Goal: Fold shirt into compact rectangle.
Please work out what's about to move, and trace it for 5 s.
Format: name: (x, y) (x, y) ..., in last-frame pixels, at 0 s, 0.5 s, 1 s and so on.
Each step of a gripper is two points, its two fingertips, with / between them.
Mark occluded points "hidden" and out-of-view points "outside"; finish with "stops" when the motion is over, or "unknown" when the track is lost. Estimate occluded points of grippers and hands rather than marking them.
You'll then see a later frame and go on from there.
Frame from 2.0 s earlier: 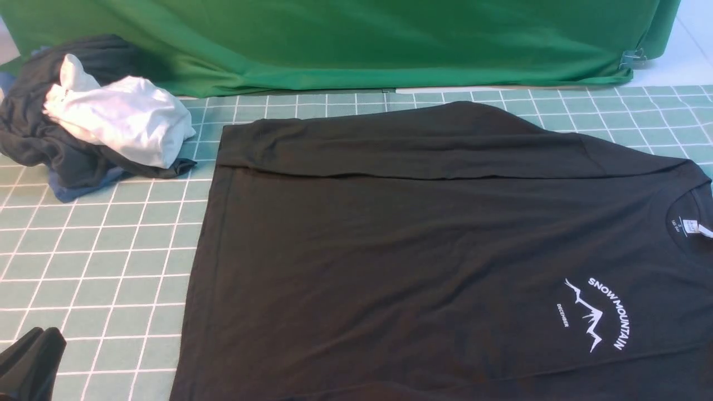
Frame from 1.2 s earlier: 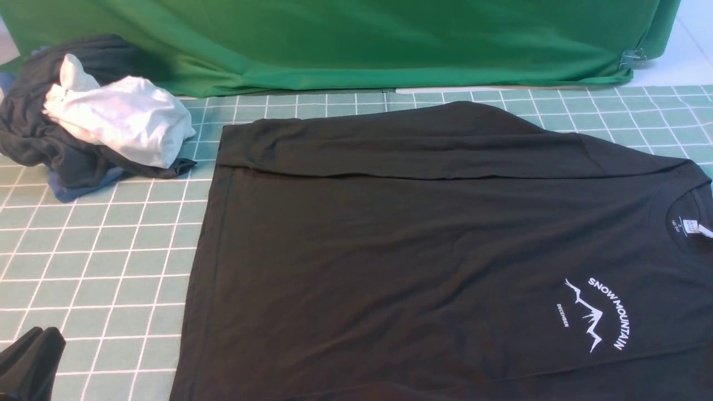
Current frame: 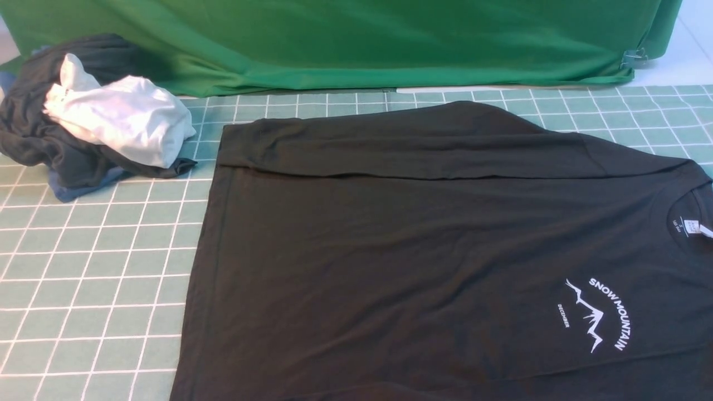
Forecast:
black long-sleeve shirt: (448, 273) (448, 273) (448, 273) (448, 273) (448, 273) (446, 271) (437, 261) stops
robot's left gripper: outside (173, 377)/(174, 377) outside outside outside (235, 358)/(237, 359) (216, 174)/(217, 174) (228, 192)/(232, 193) (221, 136)/(256, 148) (210, 135)/(242, 133) (217, 153)/(245, 150)

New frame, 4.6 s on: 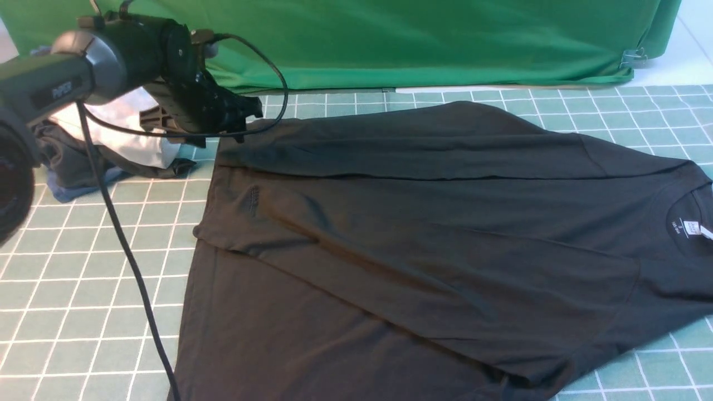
robot's left gripper: (208, 141)/(239, 138) (220, 157)/(243, 154) (228, 142)/(229, 142) (223, 148)/(235, 149) (227, 148)/(239, 149) (233, 137)/(234, 137) (213, 101)/(215, 101) (208, 247)/(209, 247) (207, 315)/(222, 315) outside outside

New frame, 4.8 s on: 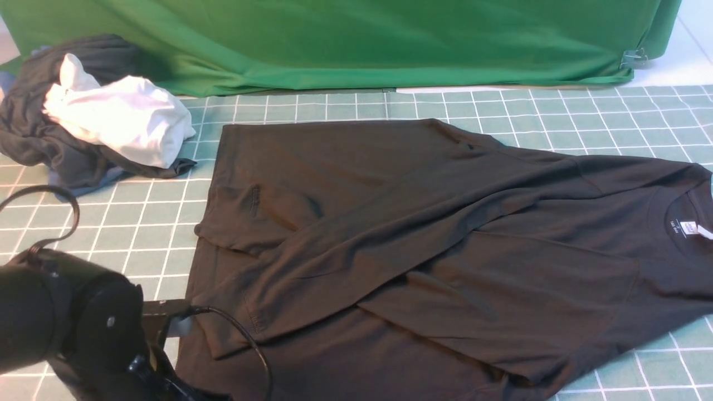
black long-sleeve shirt: (430, 265) (426, 269) (422, 274) (421, 279) (418, 277) (412, 263) (405, 250) stops
robot's left gripper: outside outside outside outside outside (119, 391)/(120, 391) (112, 236)/(114, 236) (165, 209)/(167, 209) (202, 295)/(223, 302) (196, 295)/(238, 326) (206, 325)/(223, 339)
robot's right gripper: outside outside (684, 243)/(698, 236) (572, 400)/(603, 355) outside/(582, 367) outside/(592, 400) (581, 278)/(582, 275) (581, 232)/(582, 230) (568, 236)/(570, 234) stops

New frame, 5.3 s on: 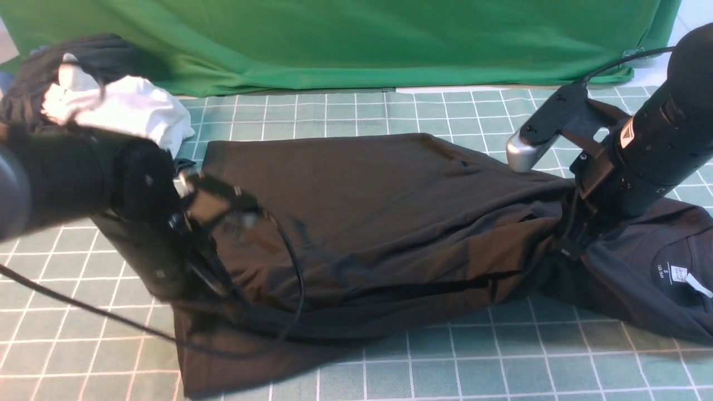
black long-sleeve shirt: (408, 246) (408, 220) (409, 198) (415, 204) (417, 206) (417, 206) stops
robot's left gripper: (209, 311)/(210, 312) (175, 129)/(176, 129) (189, 92)/(190, 92) (192, 122)/(195, 122) (143, 64)/(171, 69) (394, 159)/(395, 159) (410, 163)/(410, 163) (352, 87)/(353, 87) (319, 138)/(320, 138) (300, 239)/(300, 239) (299, 244)/(300, 244)
robot's right gripper: (566, 233)/(567, 231) (548, 166)/(550, 163) (511, 126)/(512, 124) (486, 146)/(498, 134) (510, 80)/(523, 68) (615, 82)/(617, 81) (614, 84)/(616, 83) (617, 97)/(618, 97) outside (663, 222)/(702, 225) (685, 216)/(689, 216)

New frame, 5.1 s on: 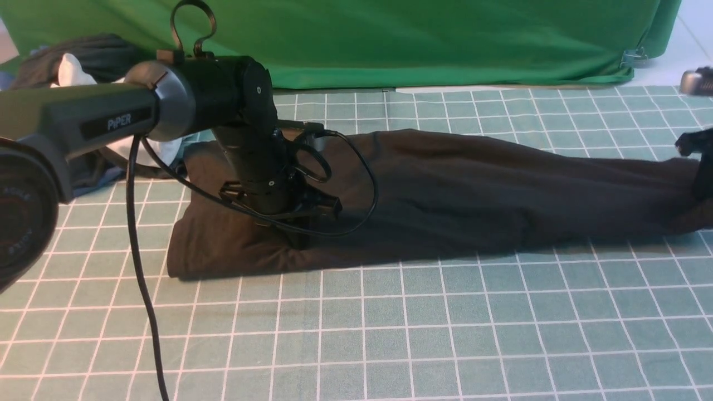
black long-sleeve shirt: (423, 203) (440, 204) (451, 204) (451, 206) (450, 207) (451, 207) (427, 215) (357, 233) (340, 239) stops
robot's left gripper: (299, 244)/(300, 244) (298, 244)/(298, 245) (291, 207)/(292, 208) (236, 216)/(237, 216) (204, 234)/(246, 237) (222, 260)/(266, 258) (214, 247)/(221, 248) (112, 271)/(121, 271) (39, 269)/(97, 274) (196, 272)/(198, 272) (208, 297)/(208, 297)
robot's right gripper: (699, 197)/(702, 197) outside outside outside outside outside outside (701, 102)/outside (591, 169)/(624, 165) (590, 207)/(624, 202) (604, 207)/(607, 206)

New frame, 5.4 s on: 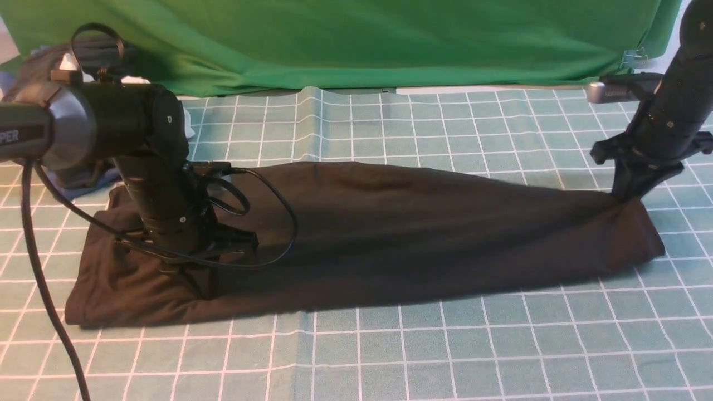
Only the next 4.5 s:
black long-sleeve shirt: (342, 239) (341, 239) (341, 239) (377, 239) (441, 237) (410, 239) (378, 240) (349, 242) (339, 244) (336, 244)
robot's left gripper: (209, 296)/(209, 296) (200, 242)/(201, 242) (182, 193)/(183, 193) (163, 187)/(164, 187) (103, 180)/(104, 180) (106, 176)/(107, 176) (131, 170)/(132, 170) (135, 162)/(136, 162) (135, 165)/(136, 165) (137, 157)/(138, 157)
robot's right gripper: (620, 196)/(630, 194) (634, 182)/(683, 177) (604, 236)/(647, 234) (665, 217)/(671, 217) outside (568, 138)/(574, 138) (396, 147)/(402, 149) (255, 172)/(261, 172) (198, 240)/(212, 241) (243, 160)/(276, 162)

